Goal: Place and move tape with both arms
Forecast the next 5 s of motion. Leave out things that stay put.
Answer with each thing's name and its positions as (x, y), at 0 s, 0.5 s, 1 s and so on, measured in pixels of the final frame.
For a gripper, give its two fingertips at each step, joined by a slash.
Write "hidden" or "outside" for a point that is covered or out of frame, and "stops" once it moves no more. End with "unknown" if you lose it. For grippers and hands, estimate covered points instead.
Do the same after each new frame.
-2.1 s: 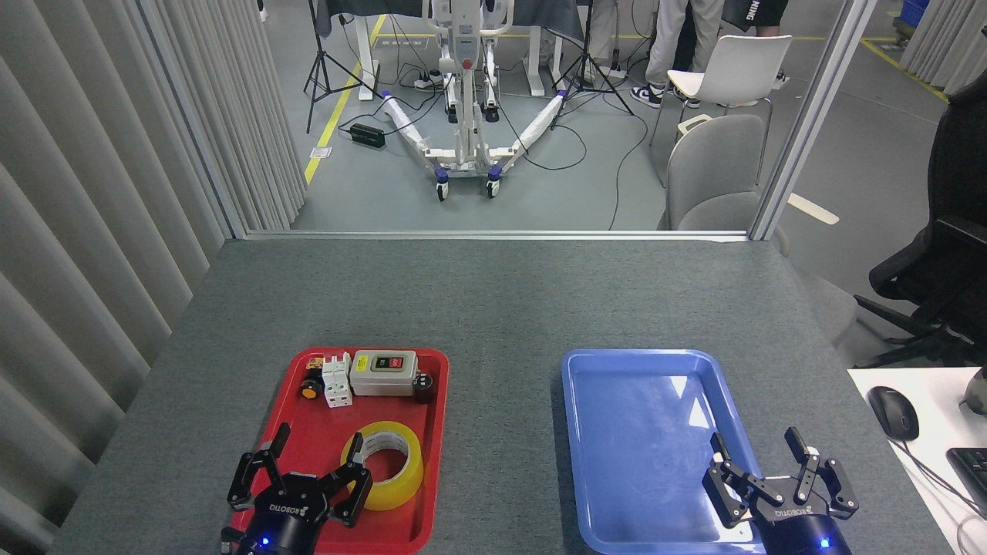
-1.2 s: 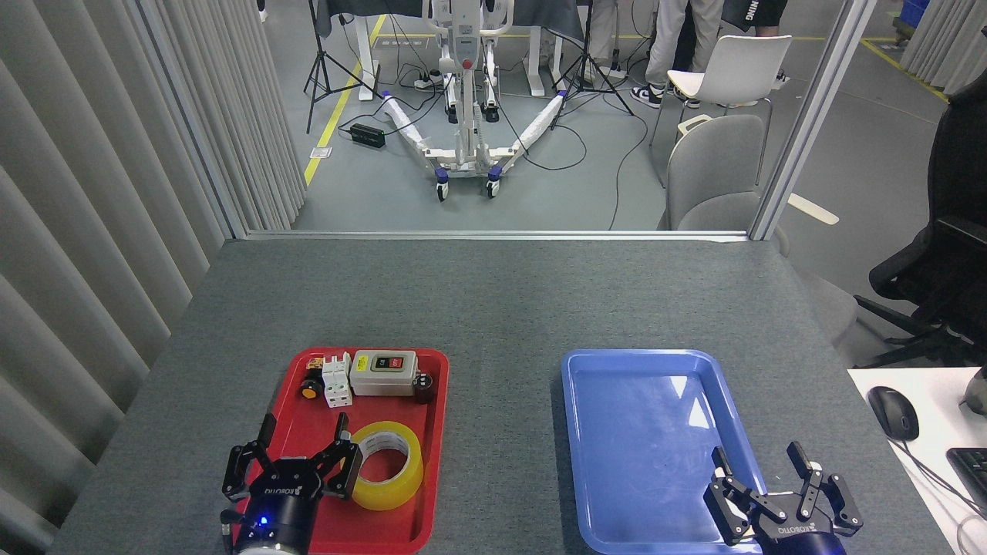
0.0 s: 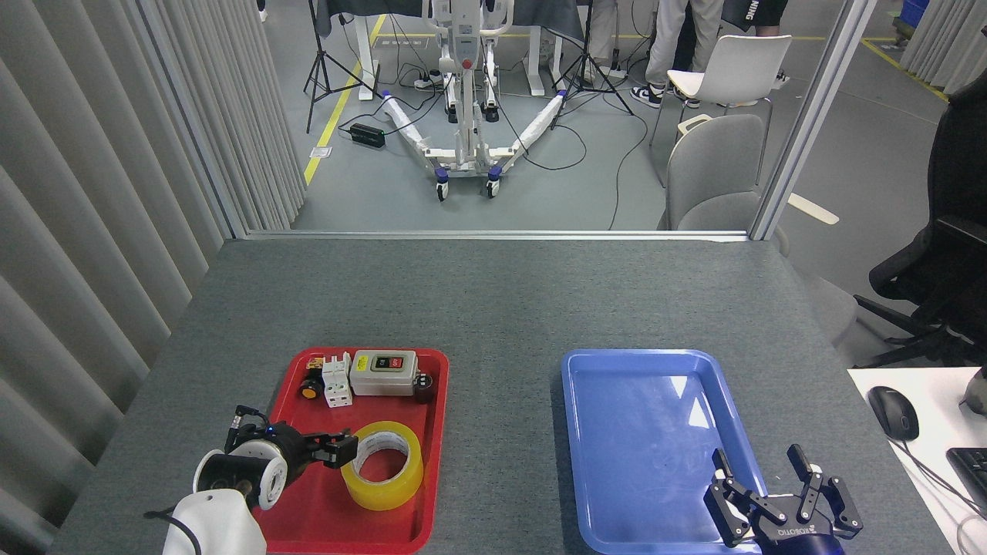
yellow tape roll: (382, 466) (382, 466) (382, 466) (382, 466) (382, 466) (382, 466) (382, 466) (372, 469) (372, 454) (401, 417) (454, 429)
robot's left gripper: (289, 425)/(347, 433) (291, 442)/(349, 453) (301, 435)/(358, 445) (314, 444)/(370, 452) (322, 450)/(379, 454) (325, 458)/(376, 460) (334, 458)/(365, 459) (320, 460)/(352, 463) (353, 456)/(353, 456) (383, 425)/(383, 425) (442, 443)/(442, 443)
robot's right gripper: (786, 448)/(717, 454) (786, 449)/(717, 455) (785, 449)/(716, 456) (785, 450)/(715, 456) (783, 451)/(714, 457) (784, 449)/(714, 455) (785, 447)/(716, 453) (790, 444)/(720, 450) (811, 440)/(739, 445) (831, 425)/(758, 430) (799, 423)/(730, 431)

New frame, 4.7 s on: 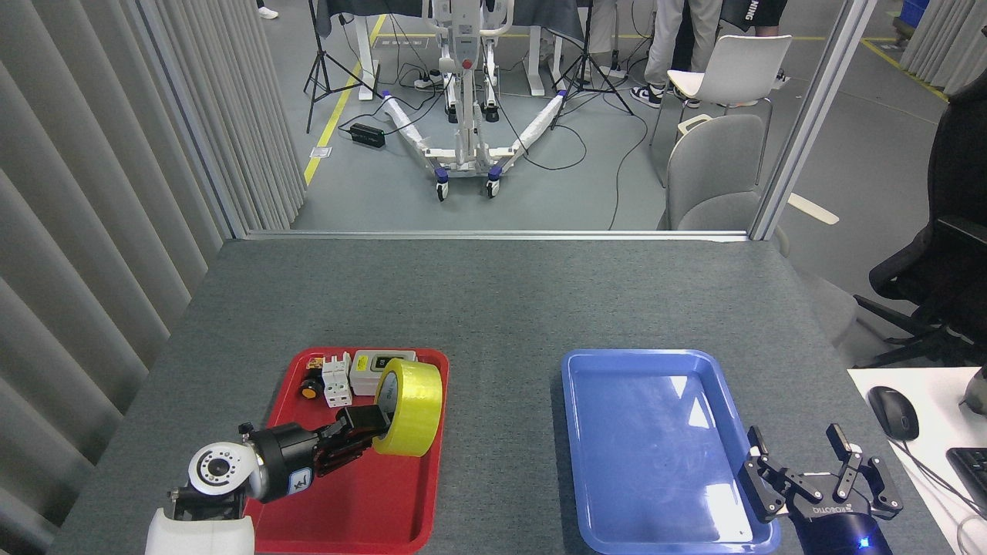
yellow tape roll: (407, 407) (481, 443) (507, 451) (509, 473) (521, 488) (527, 496) (527, 499) (527, 499) (525, 501) stops
robot's left gripper: (397, 420)/(397, 420) (476, 457)/(476, 457) (504, 463)/(504, 463) (514, 479)/(514, 479) (534, 505)/(534, 505) (534, 507)/(534, 507) (534, 510)/(534, 510) (533, 512)/(533, 512) (531, 511)/(531, 511) (530, 510)/(530, 510) (525, 515)/(526, 503)
robot's right gripper: (826, 426)/(753, 430) (756, 415)/(694, 435) (677, 429)/(644, 481) (634, 423)/(615, 478) (611, 420)/(594, 478) (589, 446)/(576, 511) (535, 456)/(524, 503) (527, 456)/(518, 489) (527, 463)/(521, 483) stops

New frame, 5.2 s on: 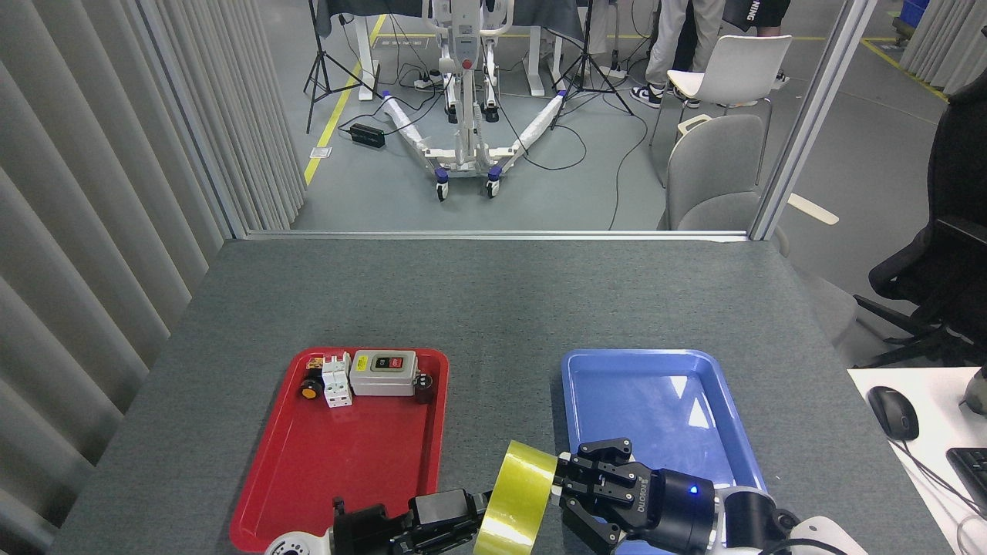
yellow tape roll: (515, 503) (515, 499) (591, 461) (681, 427) (716, 442) (694, 438) (671, 432) (654, 435) stops
robot's left gripper: (505, 505)/(506, 493) (470, 491)/(474, 481) (318, 404)/(357, 394) (265, 414)/(320, 411) (227, 443)/(296, 446) (228, 473)/(297, 477) (243, 475)/(310, 475) (240, 461)/(307, 459) (241, 465)/(307, 463) (239, 451)/(306, 448) (282, 430)/(348, 433)
robot's right gripper: (532, 464)/(527, 481) (531, 463)/(526, 480) (603, 439)/(594, 456) (713, 414)/(701, 424) (758, 445)/(743, 446) (735, 433)/(719, 433) (709, 436)/(693, 434) (692, 443)/(667, 439) (700, 435)/(663, 430) (726, 392)/(674, 391) (787, 414)/(719, 420)

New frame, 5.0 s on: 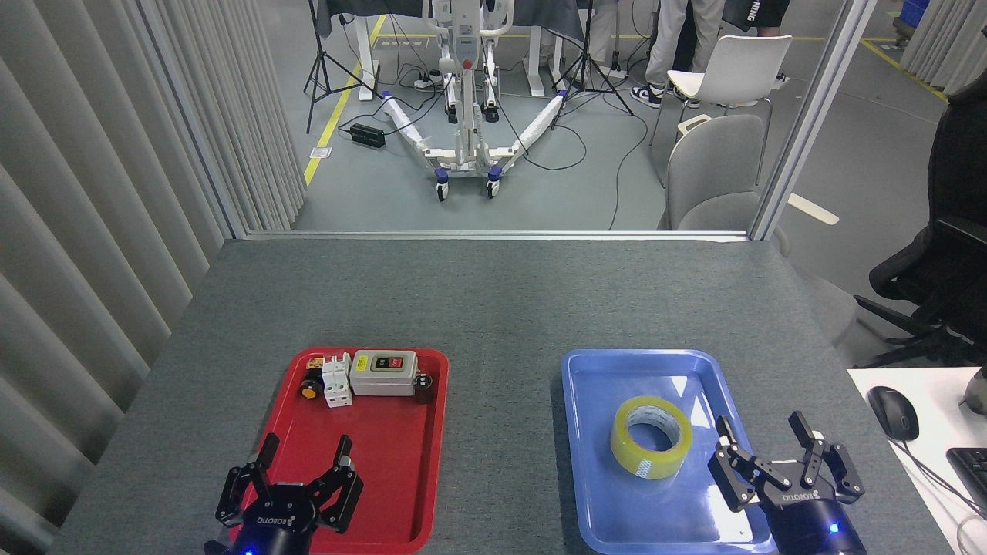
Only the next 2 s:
robot's left gripper: (281, 430)/(347, 433) (307, 414)/(375, 414) stops
robot's right gripper: (786, 413)/(719, 419) (835, 443)/(760, 441) (841, 451)/(766, 448) (824, 446)/(750, 448) (824, 446)/(750, 448)

